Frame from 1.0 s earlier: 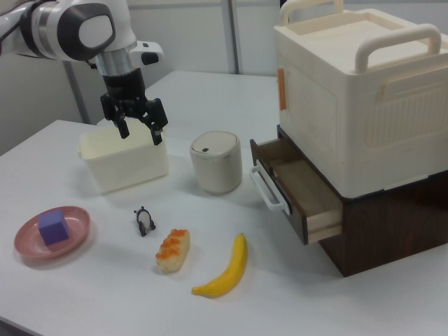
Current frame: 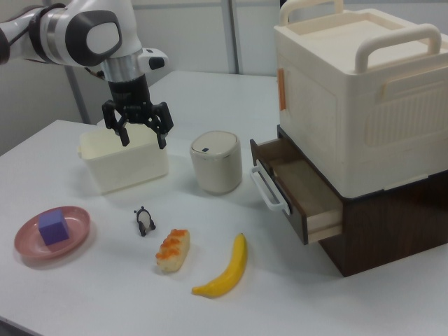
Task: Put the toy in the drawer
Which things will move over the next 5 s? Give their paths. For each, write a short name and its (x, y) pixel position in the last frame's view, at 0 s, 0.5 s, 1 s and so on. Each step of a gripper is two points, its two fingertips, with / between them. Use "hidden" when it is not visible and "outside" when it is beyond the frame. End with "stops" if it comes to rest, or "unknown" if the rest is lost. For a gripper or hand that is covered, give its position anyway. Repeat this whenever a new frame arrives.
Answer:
toy penguin: (145, 221) (145, 221) (145, 220) (152, 202) (159, 185) (200, 162) (246, 153) (273, 168) (300, 184) (302, 186) (304, 189)
gripper: (161, 147)/(128, 145) (157, 168)/(121, 170) (158, 202)/(124, 208) (158, 223)/(136, 228) (162, 205)/(148, 208) (203, 154)/(188, 157) (276, 146)/(260, 152) (312, 149)/(296, 156) (314, 145)/(285, 158) (271, 140)/(243, 150) (209, 142)/(177, 142)

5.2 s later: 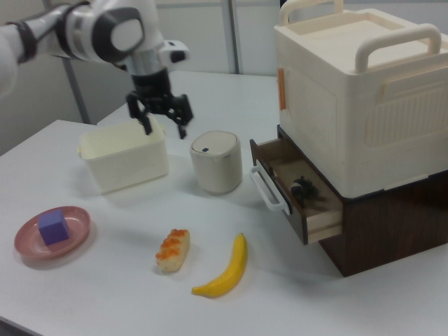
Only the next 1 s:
gripper: (182, 137)/(150, 134) (151, 136)/(120, 132) (157, 136)/(126, 133)

